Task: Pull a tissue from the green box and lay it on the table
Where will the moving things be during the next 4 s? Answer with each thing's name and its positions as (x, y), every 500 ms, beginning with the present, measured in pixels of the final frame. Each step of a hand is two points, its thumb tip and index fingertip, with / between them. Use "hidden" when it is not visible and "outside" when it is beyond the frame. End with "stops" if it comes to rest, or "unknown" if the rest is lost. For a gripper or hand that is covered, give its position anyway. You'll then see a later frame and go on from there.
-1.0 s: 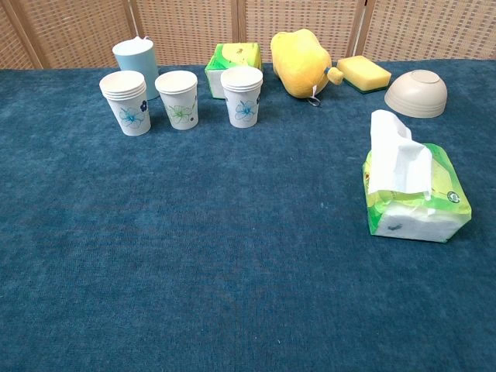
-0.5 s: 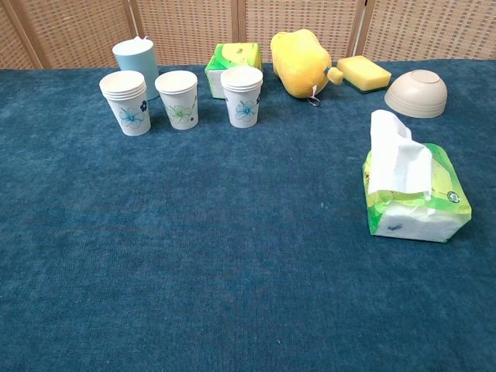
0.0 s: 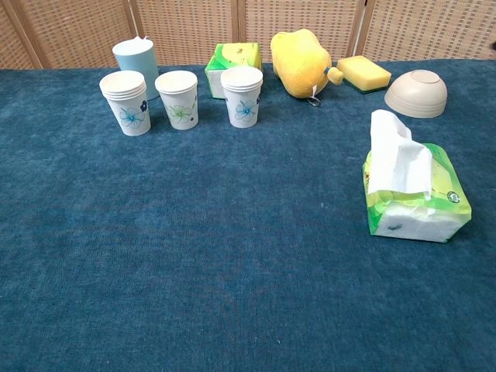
white tissue: (398, 156) (398, 156) (401, 150) (416, 124) (427, 84) (357, 108) (249, 160) (223, 184) (222, 188)
five-fingered robot hand: outside (437, 181)/(383, 80) (405, 175)/(362, 94) (401, 102)/(419, 68) (409, 29)/(451, 23) (317, 41)/(358, 33) (221, 134)/(212, 100) (249, 130)/(196, 25) (422, 104)/(393, 0)

